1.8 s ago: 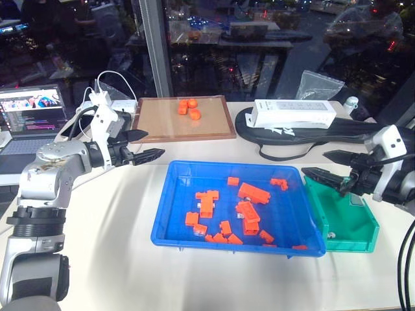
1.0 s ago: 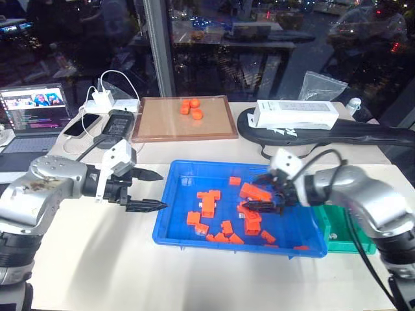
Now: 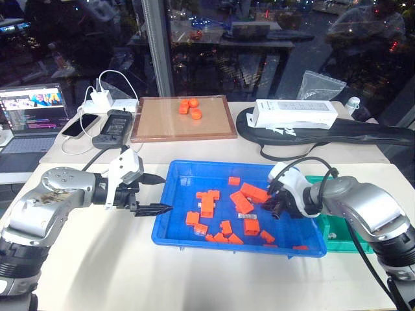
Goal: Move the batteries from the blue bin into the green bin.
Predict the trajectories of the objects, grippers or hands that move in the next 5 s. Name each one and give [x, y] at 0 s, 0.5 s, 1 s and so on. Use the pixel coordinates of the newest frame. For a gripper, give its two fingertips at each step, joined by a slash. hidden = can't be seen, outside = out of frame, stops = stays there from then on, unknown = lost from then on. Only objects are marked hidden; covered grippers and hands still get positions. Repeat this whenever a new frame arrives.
white battery: [246, 216] [246, 216] [246, 216] [246, 216] [245, 216] [245, 215] [270, 196] [327, 192] [335, 199] [330, 207] hidden
flat orange block: [241, 201] [241, 201] [236, 202] [231, 203] stops
large orange block: [254, 193] [254, 193] hidden hidden [259, 190] stops
square orange block: [250, 226] [250, 226] [249, 229] [249, 232] stops
left gripper: [166, 181]/[173, 208] [171, 176]/[177, 202] [169, 176]/[176, 203] [168, 176]/[175, 203] [167, 176]/[174, 203] [167, 177]/[173, 203] [174, 170]/[181, 196] [196, 147]/[200, 176] [193, 148]/[198, 178] [184, 157]/[191, 186] [176, 163]/[185, 192]
right gripper: [266, 193]/[261, 207] [259, 197]/[251, 208] [256, 201]/[250, 210] [254, 205]/[249, 213] [252, 207]/[247, 217] [251, 212]/[248, 218] [274, 197]/[272, 202] [331, 194]/[329, 198] [315, 193]/[314, 201] [281, 190]/[280, 204] [250, 188]/[250, 206]

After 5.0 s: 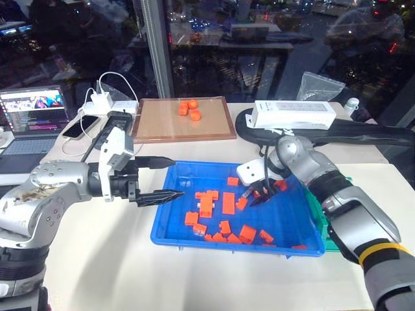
white battery: [248, 192] hidden hidden [252, 190] [252, 191] [252, 192] [252, 194] [296, 199] hidden hidden hidden
large orange block: [260, 188] [265, 187] stops
left gripper: [176, 163]/[185, 192] [176, 161]/[186, 190] [180, 159]/[188, 189] [182, 159]/[189, 189] [182, 160]/[189, 189] [181, 161]/[189, 190] [181, 161]/[189, 190] [191, 159]/[196, 188] [199, 157]/[201, 187] [180, 159]/[186, 187] [161, 171]/[169, 198]
right gripper: [250, 188]/[250, 206] [250, 189]/[249, 201] [252, 187]/[251, 199] [253, 187]/[251, 198] [253, 187]/[251, 197] [252, 188]/[251, 196] [252, 190]/[250, 197] [297, 198]/[295, 203] [337, 203]/[331, 209] [264, 153]/[255, 176] [209, 183]/[205, 209]

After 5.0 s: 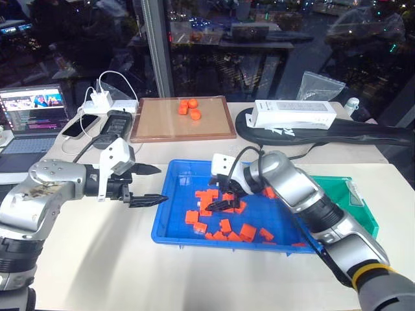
small orange block: [205, 210] [205, 210] [226, 205] [247, 200] [270, 200] [259, 188] [248, 177] [239, 168] stops
stepped orange block: [207, 197] [207, 197] [229, 193] [250, 189] [273, 189] [262, 176] [251, 164] [242, 155] stops
left gripper: [161, 171]/[169, 198] [160, 172]/[167, 200] [162, 172]/[169, 198] [164, 171]/[172, 197] [167, 168]/[174, 196] [169, 165]/[176, 192] [170, 161]/[178, 188] [175, 157]/[184, 183] [199, 160]/[206, 177] [223, 162]/[228, 170] [242, 164]/[244, 167]
right gripper: [209, 183]/[205, 209] [203, 183]/[200, 207] [226, 181]/[221, 207] [249, 179]/[241, 206] [273, 181]/[265, 208] [260, 169]/[253, 197] [248, 157]/[242, 187] [238, 147]/[232, 178] stops

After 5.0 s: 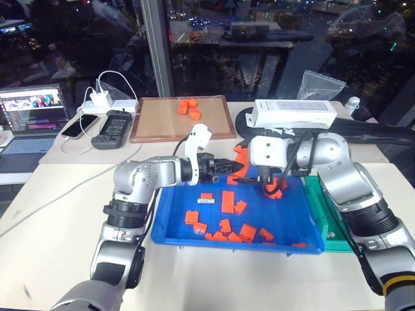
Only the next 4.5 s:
white battery: [205, 201] [205, 201] [205, 201] [205, 201] [205, 201] [205, 201] [224, 187] [294, 185] [323, 191] [318, 201]
small orange block: [241, 170] [229, 176] [207, 195] [196, 206] stops
stepped orange block: [243, 154] [250, 189] [253, 203] stops
left gripper: [242, 164]/[244, 167] [230, 172]/[232, 174] [206, 172]/[216, 180] [173, 178]/[182, 199] [155, 180]/[160, 208] [154, 179]/[160, 208] [164, 172]/[170, 201] [187, 159]/[192, 187] [191, 148]/[199, 175] [182, 139]/[193, 165]
right gripper: [235, 146]/[232, 179] [242, 146]/[239, 178] [248, 153]/[246, 183] [231, 168]/[228, 195] [215, 188]/[209, 211] [208, 197]/[203, 212] [227, 185]/[224, 192] [298, 185]/[295, 190] [336, 175]/[327, 186] [345, 157]/[326, 178]

